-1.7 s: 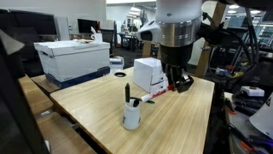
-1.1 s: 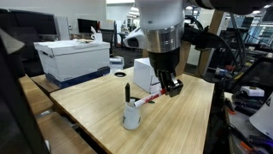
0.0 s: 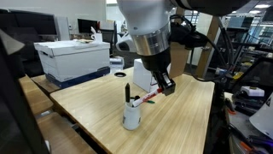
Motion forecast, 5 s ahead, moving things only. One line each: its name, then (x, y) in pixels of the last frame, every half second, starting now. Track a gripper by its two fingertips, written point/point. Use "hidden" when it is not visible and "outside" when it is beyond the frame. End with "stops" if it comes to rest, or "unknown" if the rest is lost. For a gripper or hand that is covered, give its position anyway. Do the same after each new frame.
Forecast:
red and white marker: (148, 97) (147, 98) (143, 99) (142, 97) (142, 96) (143, 94) (143, 92) (145, 90) (145, 90) (146, 91) (146, 94)
gripper: (162, 88)/(165, 92) (161, 88)/(164, 93) (157, 90)/(160, 94) (155, 87)/(157, 92) (155, 87)/(158, 91) (156, 84)/(159, 88) (157, 83)/(160, 87) (158, 80)/(161, 85) (158, 79)/(160, 83) (160, 81)/(163, 85) (159, 84)/(162, 88)

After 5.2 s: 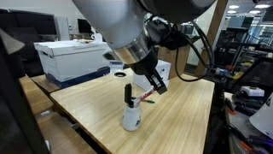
red and white marker: (145, 95) (144, 98) (143, 98) (141, 97) (140, 96) (139, 95) (139, 96) (140, 101) (137, 102) (146, 114) (158, 130)
white cup: (131, 116) (131, 118) (131, 119) (130, 119) (128, 120) (128, 120) (128, 120) (127, 122) stops
black foam brush: (129, 104) (128, 105) (128, 106) (126, 106) (125, 107) (124, 108) stops
black-capped marker: (131, 114) (131, 115) (131, 116) (130, 116) (129, 117) (128, 117) (128, 117) (127, 119) stops
gripper: (158, 85)/(161, 89) (157, 86)/(160, 90) (156, 86)/(159, 90) (154, 87)/(157, 91) (152, 85)/(155, 89) (152, 84)/(154, 89) (154, 83)/(156, 88) (154, 87)/(157, 92) (153, 88)/(156, 93) (147, 85)/(153, 96) (140, 78)/(149, 97)

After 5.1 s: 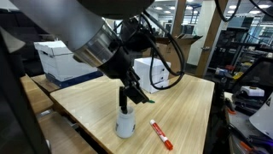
red and white marker: (161, 135) (174, 130) (187, 126) (201, 121) (212, 118) hidden hidden hidden hidden hidden hidden
gripper: (138, 80)/(145, 100) (138, 85)/(137, 101) (145, 84)/(141, 96) (160, 82)/(153, 92) (174, 82)/(165, 89) (177, 87)/(168, 94) (169, 92)/(165, 100) (161, 96)/(159, 105) (153, 97)/(151, 106) (152, 99)/(150, 105) (152, 101)/(152, 103)

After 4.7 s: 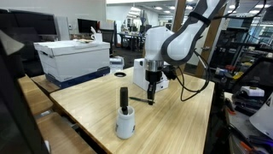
green pen: (142, 100) (143, 99) (148, 101) (154, 104) (159, 107) stops
gripper: (152, 100)/(151, 104) (154, 101)/(153, 103) (159, 102)/(159, 104) (169, 103)/(169, 105) (172, 104)/(172, 109) (165, 103)/(166, 112) (158, 101)/(158, 113) (150, 100)/(149, 111) (148, 103)/(147, 109) (147, 104)/(146, 106) (146, 104)/(146, 104)

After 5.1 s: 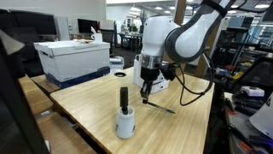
green pen: (160, 107) (155, 101) (154, 91) (152, 75) (153, 76) (146, 73) (133, 82) (127, 89) (116, 85) (113, 80) (115, 77)
gripper: (145, 102)/(145, 103) (140, 92)/(140, 93) (140, 79)/(139, 79) (140, 55)/(139, 55) (141, 53)/(140, 53) (135, 47)/(134, 47) (124, 58)/(123, 58) (116, 70)/(115, 70) (106, 60)/(104, 60) (105, 56)/(104, 55) (108, 53)/(106, 53)

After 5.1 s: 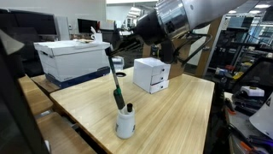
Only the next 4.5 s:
green pen: (115, 76) (116, 78) (120, 81) (121, 81) (121, 80) (122, 79) (121, 79) (123, 82) (128, 85) (133, 89)
gripper: (108, 53)/(106, 53) (109, 54)/(107, 54) (113, 57)/(112, 57) (114, 62)/(113, 61) (115, 61)/(113, 61) (116, 58)/(114, 58) (115, 59)/(114, 58) (116, 61)/(115, 61) (122, 64)/(121, 64) (127, 69)/(126, 69)

